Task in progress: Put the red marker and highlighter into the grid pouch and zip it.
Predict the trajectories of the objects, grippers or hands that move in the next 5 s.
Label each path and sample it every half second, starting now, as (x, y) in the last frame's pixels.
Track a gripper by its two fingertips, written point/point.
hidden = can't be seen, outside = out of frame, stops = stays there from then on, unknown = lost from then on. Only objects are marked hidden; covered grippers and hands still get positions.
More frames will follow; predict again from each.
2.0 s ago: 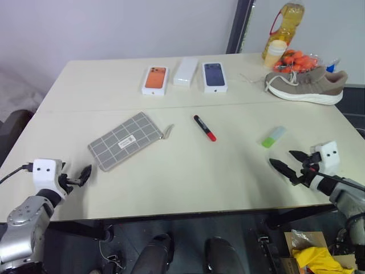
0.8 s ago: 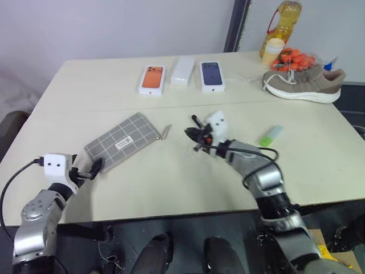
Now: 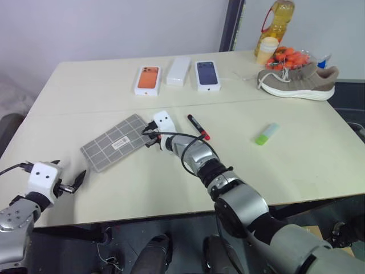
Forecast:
gray grid pouch: (117, 143) (118, 142) (118, 141) (124, 138) (139, 134) (150, 132) (152, 132) (162, 131) (163, 125) (157, 126) (156, 126)
left gripper: (60, 160)/(86, 170) (75, 157)/(94, 168) (102, 154)/(109, 159) (120, 149)/(122, 152) (133, 145)/(135, 147) (141, 142)/(144, 144) (145, 145)/(149, 148) (153, 141)/(156, 143) (152, 135)/(156, 137) (147, 135)/(150, 137) (146, 135)/(150, 137)
right gripper: (141, 133)/(144, 130) (146, 132)/(146, 128) (146, 132)/(147, 128) (154, 132)/(157, 127) (171, 133)/(180, 124) (175, 131)/(186, 124) (176, 129)/(179, 127) (155, 151)/(157, 149) (164, 158)/(174, 149) (192, 140)/(200, 133) (206, 130)/(210, 125)

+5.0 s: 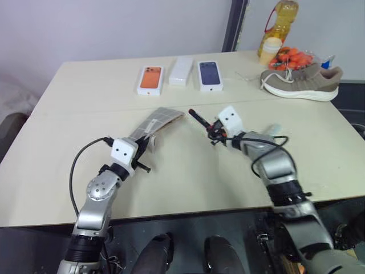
gray grid pouch: (156, 126) (160, 121) (162, 122) (172, 134) (176, 133) (175, 130) (177, 127) (175, 126) (178, 124) (185, 132) (193, 131)
red and black marker: (203, 122) (200, 125) (196, 126) (192, 140) (189, 131) (186, 130) (188, 127) (185, 124) (189, 122) (198, 131) (204, 128)
green highlighter: (269, 135) (269, 135) (269, 135) (269, 135) hidden (271, 136) (271, 136) (230, 116) (212, 130) (206, 137) (203, 133)
left gripper: (146, 135)/(150, 137) (149, 131)/(153, 132) (152, 133)/(156, 135) (161, 141)/(165, 144) (167, 144)/(170, 147) (164, 139)/(167, 141) (169, 138)/(172, 140) (164, 135)/(168, 137) (165, 132)/(169, 134) (173, 140)/(176, 143) (175, 134)/(179, 136)
right gripper: (206, 129)/(211, 125) (206, 133)/(211, 127) (203, 134)/(209, 128) (200, 144)/(202, 137) (196, 154)/(199, 123) (244, 133)/(264, 121) (262, 138)/(271, 136) (233, 127)/(240, 121) (215, 139)/(221, 130) (214, 145)/(218, 135) (212, 138)/(220, 117)

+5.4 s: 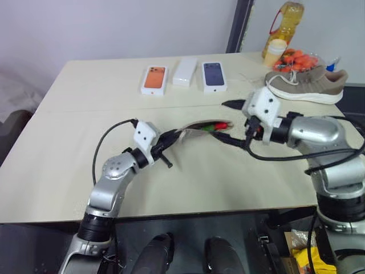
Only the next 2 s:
gray grid pouch: (199, 130) (209, 121) (211, 119) (203, 124) (194, 130)
red and black marker: (208, 126) (217, 118) (219, 116) (215, 118) hidden
left gripper: (177, 129)/(182, 131) (187, 126)/(192, 127) (188, 125)/(193, 126) (181, 123)/(186, 124) (169, 128)/(177, 133)
right gripper: (210, 132)/(221, 103) (191, 141)/(204, 127) (196, 135)/(201, 132) (224, 125)/(225, 123) (236, 133)/(240, 130)

